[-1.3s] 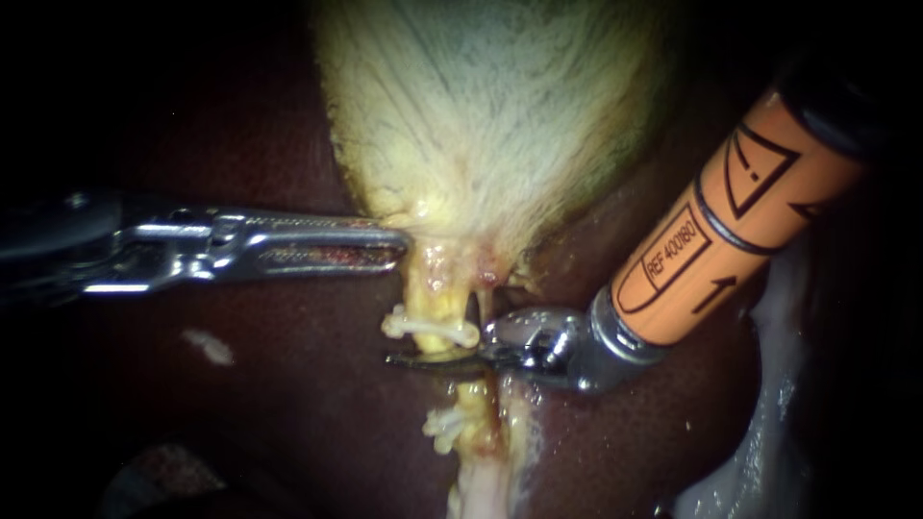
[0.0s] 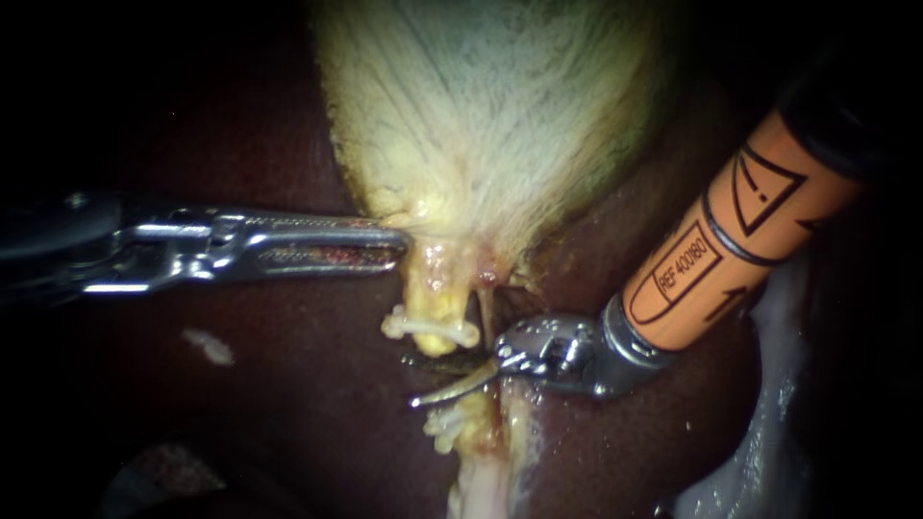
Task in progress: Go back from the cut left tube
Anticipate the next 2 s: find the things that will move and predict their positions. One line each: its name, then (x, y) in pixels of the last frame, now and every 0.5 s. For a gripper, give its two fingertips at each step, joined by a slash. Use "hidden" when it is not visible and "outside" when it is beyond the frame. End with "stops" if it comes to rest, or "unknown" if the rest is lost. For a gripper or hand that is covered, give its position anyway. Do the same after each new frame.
left gripper: (410, 238)/(404, 261) (408, 237)/(402, 261) (406, 237)/(400, 261) (409, 236)/(403, 260) (447, 245)/(440, 266)
right gripper: (401, 359)/(410, 404) (459, 343)/(470, 400) (516, 327)/(531, 396) (549, 306)/(563, 383) (555, 298)/(569, 376)

